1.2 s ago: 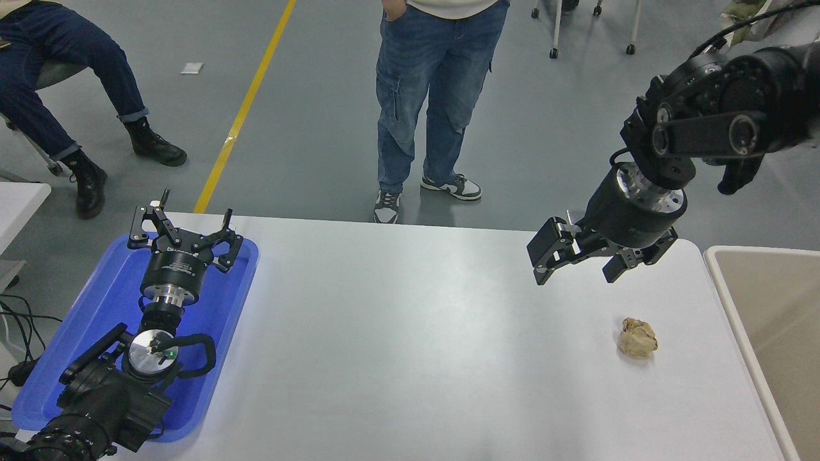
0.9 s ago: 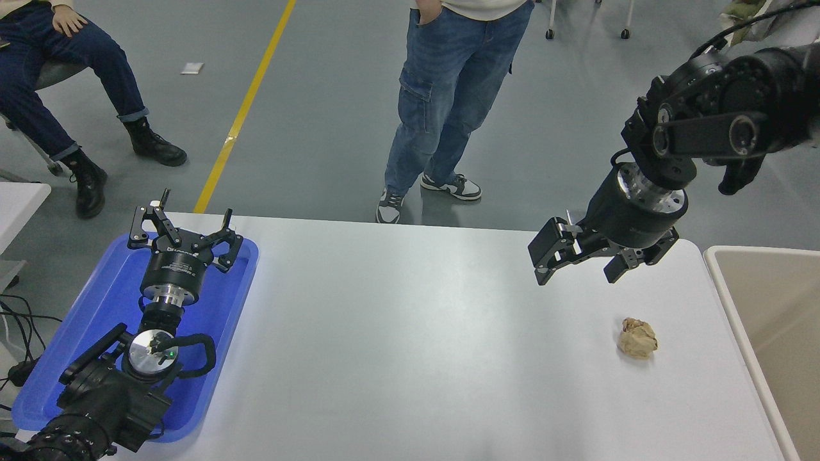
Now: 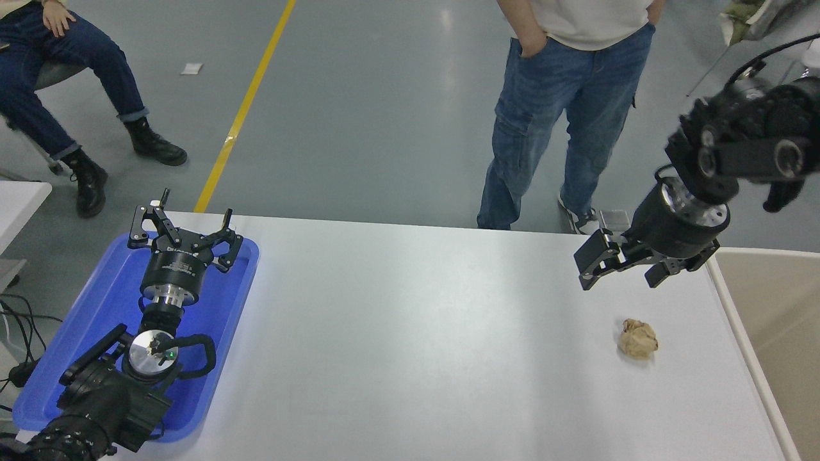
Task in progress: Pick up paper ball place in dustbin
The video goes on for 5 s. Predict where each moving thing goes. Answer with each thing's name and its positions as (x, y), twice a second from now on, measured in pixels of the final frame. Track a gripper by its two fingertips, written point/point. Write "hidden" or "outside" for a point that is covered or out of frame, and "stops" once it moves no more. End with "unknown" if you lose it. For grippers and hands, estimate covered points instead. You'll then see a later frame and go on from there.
crumpled brown paper ball: (637, 338) (637, 338) (637, 338) (637, 338) (637, 338) (636, 338) (634, 339) (644, 320) (668, 267) (680, 228) (726, 226)
robot's right gripper: (588, 282)/(649, 279) (644, 295)/(699, 289) (654, 314)/(706, 309) (625, 321)/(674, 318) (610, 331)/(657, 329) (618, 335)/(642, 333) (630, 336)/(630, 336) (642, 309)/(642, 309) (661, 252)/(661, 252) (675, 218)/(675, 218) (705, 216)/(705, 216)

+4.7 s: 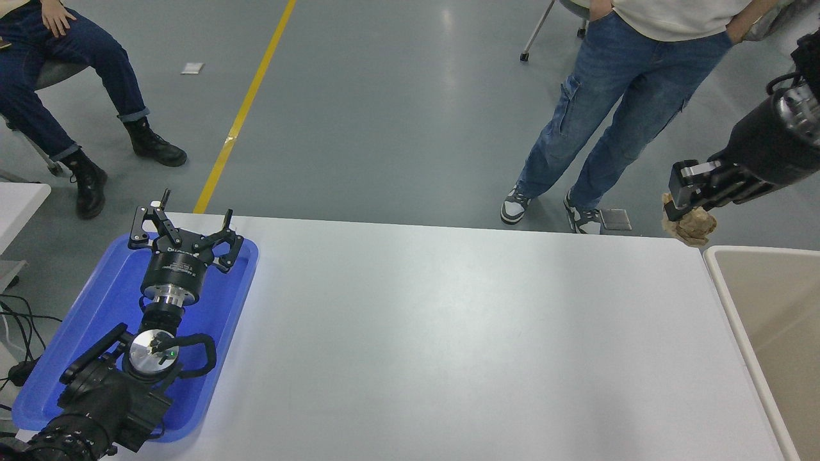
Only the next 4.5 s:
crumpled brown paper ball: (688, 220) (753, 230) hidden hidden (793, 344) hidden hidden hidden hidden hidden
robot's right gripper: (680, 211)/(680, 211) (758, 223)/(758, 223) outside outside (789, 339)/(805, 337) (762, 346)/outside (715, 278)/(764, 296) (635, 152)/(624, 198) (621, 156)/(576, 192) unknown

